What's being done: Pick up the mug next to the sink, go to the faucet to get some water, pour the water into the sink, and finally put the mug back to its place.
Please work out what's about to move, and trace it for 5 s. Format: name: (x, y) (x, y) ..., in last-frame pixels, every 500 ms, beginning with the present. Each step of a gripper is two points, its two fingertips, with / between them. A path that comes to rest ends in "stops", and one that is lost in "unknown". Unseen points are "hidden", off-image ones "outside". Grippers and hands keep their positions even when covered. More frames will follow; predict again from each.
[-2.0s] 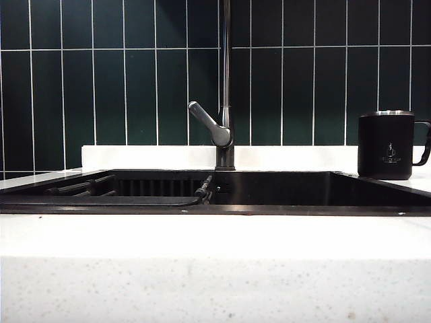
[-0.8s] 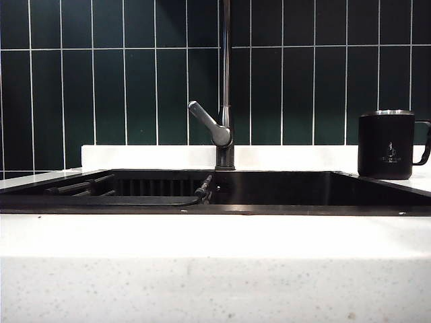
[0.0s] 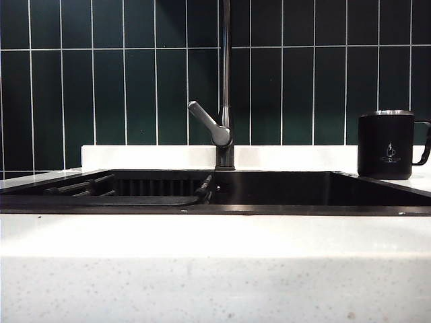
robot's left gripper: outside outside (85, 47)/(96, 43) (93, 33)/(104, 31) (103, 58)/(114, 56) (108, 66)/(118, 64) (109, 67)/(119, 65) (109, 69)/(119, 67) (112, 75)/(122, 73) (112, 75)/(122, 73) (122, 72)/(130, 70)
robot's right gripper: outside outside outside outside outside outside (423, 145)/outside (427, 134)/outside (412, 135)/outside (417, 131)/(425, 131) (413, 129)/(415, 129)

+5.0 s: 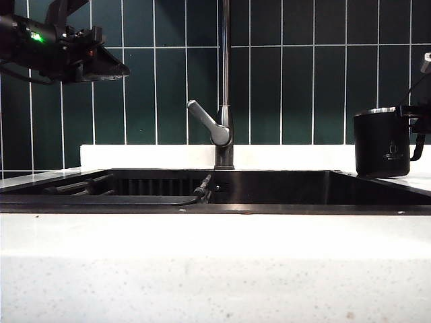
black mug: (384, 143) (347, 90) (278, 57) (245, 48) (236, 42) (235, 45) (233, 51) (229, 55) (226, 56) (230, 60) (252, 76)
robot's left gripper: (122, 72)/(130, 69) (133, 62)/(140, 59) (166, 93)/(173, 88) (191, 107)/(196, 103) (203, 103)/(206, 99) (206, 105)/(208, 99) (204, 107)/(208, 102) (204, 107)/(208, 103) (202, 107)/(208, 104) (196, 103)/(204, 101) (183, 70)/(192, 65)
robot's right gripper: (412, 128)/(414, 128) (372, 83)/(374, 83) (298, 57)/(299, 58) (268, 57)/(269, 57) (259, 42)/(260, 43) (258, 47)/(259, 48) (255, 54)/(256, 55) (248, 55)/(249, 56) (247, 55)/(248, 56) (247, 56)/(249, 57) (263, 59)/(264, 59)

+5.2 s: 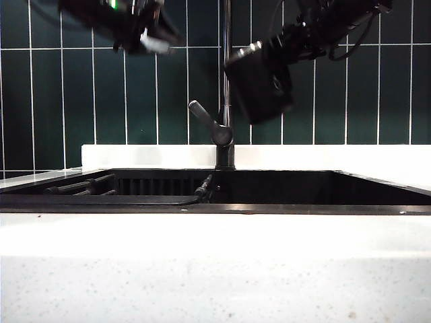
black mug: (259, 82) (293, 95) (315, 93) (310, 89) (308, 88) (332, 91) (372, 103) (390, 125) (391, 135) (390, 138) (392, 142)
robot's left gripper: (178, 51)/(187, 43) (153, 29)/(165, 22) (147, 37)/(159, 31) (144, 43)/(157, 36) (144, 43)/(157, 36) (143, 44)/(156, 38) (142, 45)/(155, 39) (134, 51)/(146, 48) (119, 67)/(133, 65) (105, 75)/(118, 73) (88, 76)/(101, 74)
robot's right gripper: (273, 60)/(275, 60) (297, 73)/(298, 71) (295, 59)/(295, 57) (284, 57)/(283, 53) (284, 60)/(283, 56) (339, 55)/(340, 54) (401, 80)/(403, 80) (424, 105)/(426, 105) (420, 113)/(422, 113) (422, 120)/(425, 120) (425, 137)/outside

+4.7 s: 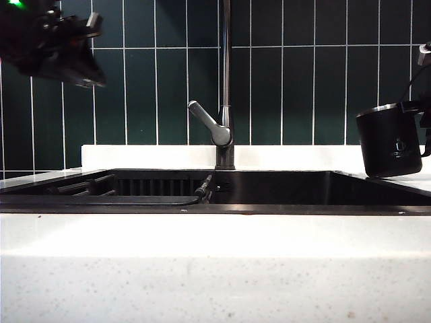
robot's left gripper: (95, 79)/(108, 78) (87, 72)/(100, 71) (84, 63)/(97, 62) (68, 46)/(81, 44) (53, 41)/(62, 39) (15, 75)/(23, 73) outside outside outside outside outside
robot's right gripper: (424, 122)/(426, 122) (426, 141)/outside outside outside outside outside outside outside outside outside outside

